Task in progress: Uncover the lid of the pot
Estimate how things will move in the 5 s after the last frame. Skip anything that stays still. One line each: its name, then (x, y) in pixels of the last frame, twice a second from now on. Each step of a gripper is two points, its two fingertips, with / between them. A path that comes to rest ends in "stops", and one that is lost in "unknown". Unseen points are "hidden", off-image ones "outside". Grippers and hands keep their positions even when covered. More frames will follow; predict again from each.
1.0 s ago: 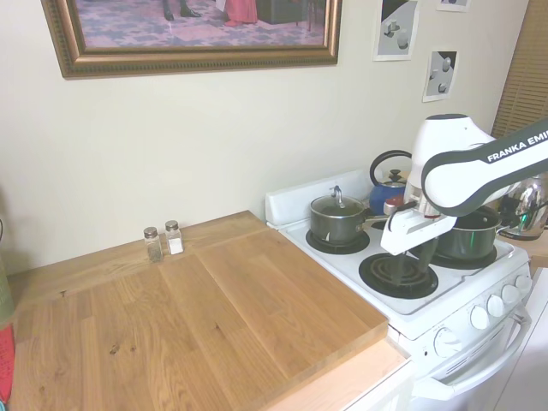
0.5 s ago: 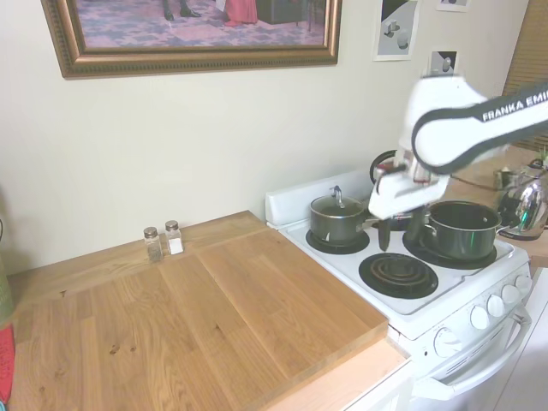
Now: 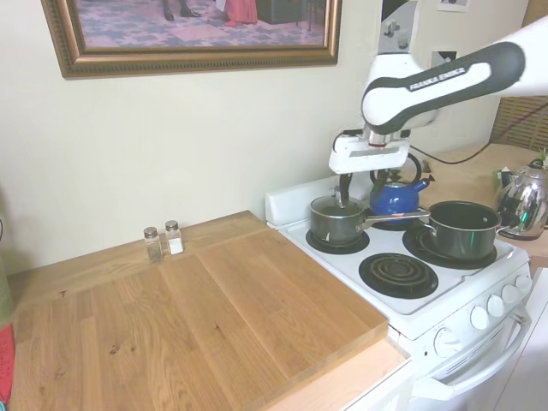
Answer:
glass pot lid: (337, 205) (337, 205) (337, 205) (338, 201) (340, 195) (344, 178) (320, 209) (293, 243) (271, 276) stops
robot gripper: (344, 205)/(374, 200) (327, 194)/(355, 194) (328, 199)/(348, 200) (332, 195)/(346, 195) (337, 187)/(345, 187) (341, 168)/(348, 168) (318, 198)/(324, 197) (292, 232)/(298, 231) (271, 265)/(277, 263) (276, 268)/(281, 265) (277, 268)/(284, 263)

